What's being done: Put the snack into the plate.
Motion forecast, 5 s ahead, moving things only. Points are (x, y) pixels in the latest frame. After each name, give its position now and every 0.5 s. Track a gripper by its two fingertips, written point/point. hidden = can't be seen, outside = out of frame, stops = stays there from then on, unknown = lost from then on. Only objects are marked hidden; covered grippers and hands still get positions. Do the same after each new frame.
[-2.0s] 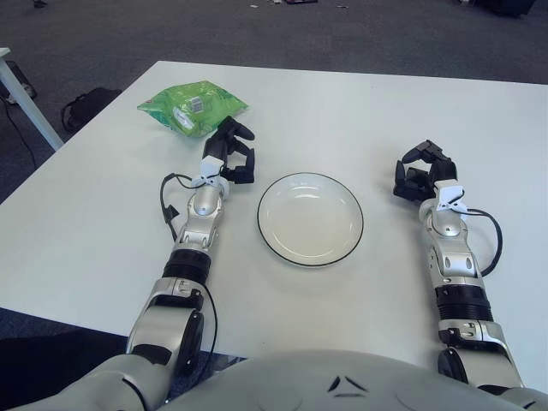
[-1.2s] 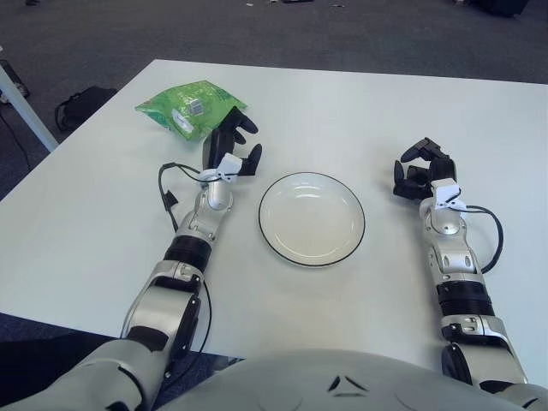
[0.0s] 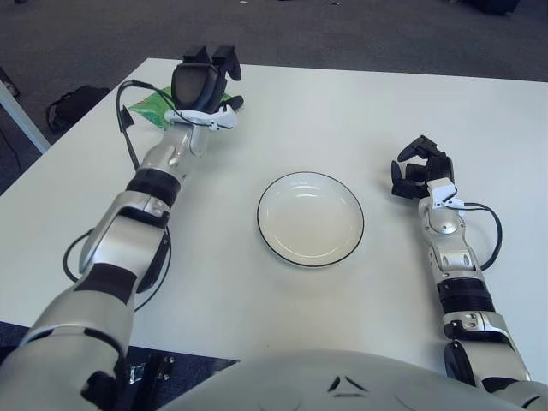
green chip bag: (185, 108) (185, 108) (185, 108) (186, 108) (186, 108) (186, 110) (187, 112) (201, 112) (207, 112) stops
left gripper: (241, 99)/(238, 79) (244, 99)/(235, 72) (231, 105)/(222, 75) (218, 110)/(210, 78) (205, 116)/(197, 80) (204, 127)/(194, 93) (204, 138)/(194, 105) (224, 126)/(212, 99) (235, 130)/(243, 103) (231, 137)/(249, 107) (229, 135)/(244, 100)
right gripper: (394, 161)/(398, 159) (393, 162)/(397, 159) (392, 163)/(396, 160) (391, 165)/(396, 162) (390, 166)/(395, 163) (389, 169)/(394, 164) (388, 172)/(393, 168) stops

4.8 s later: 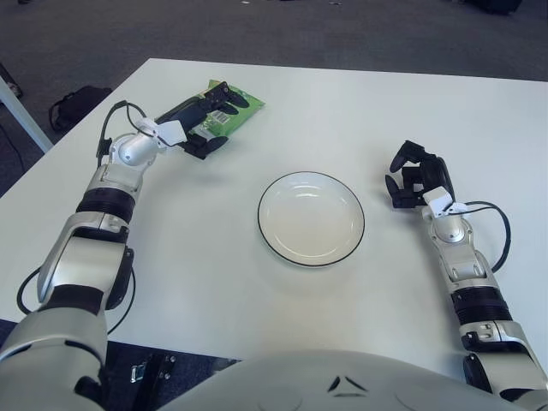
green chip bag: (208, 112) (208, 112) (208, 112) (208, 112) (209, 112) (208, 113) (210, 117) (214, 124) (218, 130) (221, 137) (221, 145)
left gripper: (227, 139)/(248, 105) (232, 130)/(236, 92) (236, 123)/(234, 83) (240, 116)/(231, 74) (246, 122)/(236, 87) (242, 136)/(236, 102) (235, 148)/(237, 114) (230, 157)/(240, 123) (226, 166)/(244, 133) (220, 176)/(243, 143) (214, 186)/(241, 153)

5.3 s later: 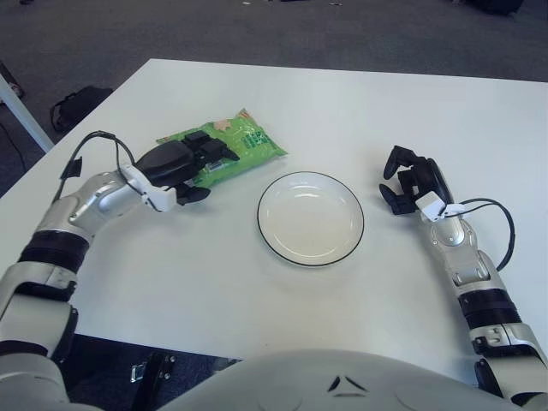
green chip bag: (222, 150) (219, 149) (219, 149) (219, 149) (219, 148) (219, 148) (217, 145) (210, 138) (203, 132) (203, 132) (215, 129)
left gripper: (210, 192)/(239, 158) (242, 166)/(251, 116) (255, 154)/(244, 93) (258, 149)/(238, 84) (254, 157)/(235, 96) (250, 165)/(232, 108) (245, 166)/(227, 114) (239, 158)/(219, 111) (233, 149)/(211, 108) (227, 150)/(214, 109) (230, 148)/(226, 106)

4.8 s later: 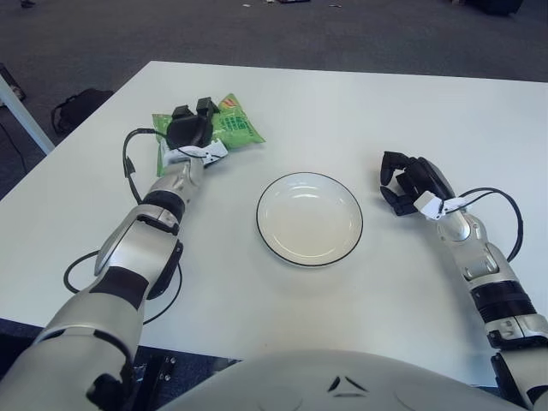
green chip bag: (204, 133) (232, 122) (261, 112) (286, 131) (307, 165) (317, 205) (321, 213) (317, 211) (313, 210) stops
left gripper: (223, 152)/(217, 110) (241, 143)/(240, 101) (259, 133)/(264, 92) (272, 151)/(288, 113) (284, 183)/(309, 150) (294, 219)/(325, 192) (300, 228)/(333, 203) (296, 233)/(333, 205) (283, 238)/(332, 199) (281, 229)/(342, 176) (278, 214)/(342, 147)

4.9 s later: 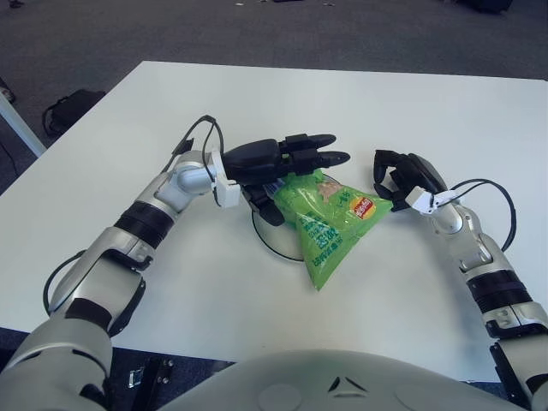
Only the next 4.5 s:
left gripper: (280, 223)/(349, 158) (269, 177)/(313, 106) (230, 151)/(247, 82) (232, 138)/(233, 92) (230, 132)/(232, 109) (228, 130)/(231, 124) (227, 140)/(231, 134) (225, 147)/(230, 141) stops
right gripper: (375, 184)/(378, 182) (376, 183)/(378, 182) (374, 184)/(377, 182) (374, 184)/(377, 182) (375, 184)/(378, 182) (379, 182)/(381, 180) (392, 175)/(396, 173) (410, 166)/(415, 165) (428, 159)/(432, 160) (431, 159)/(435, 160)

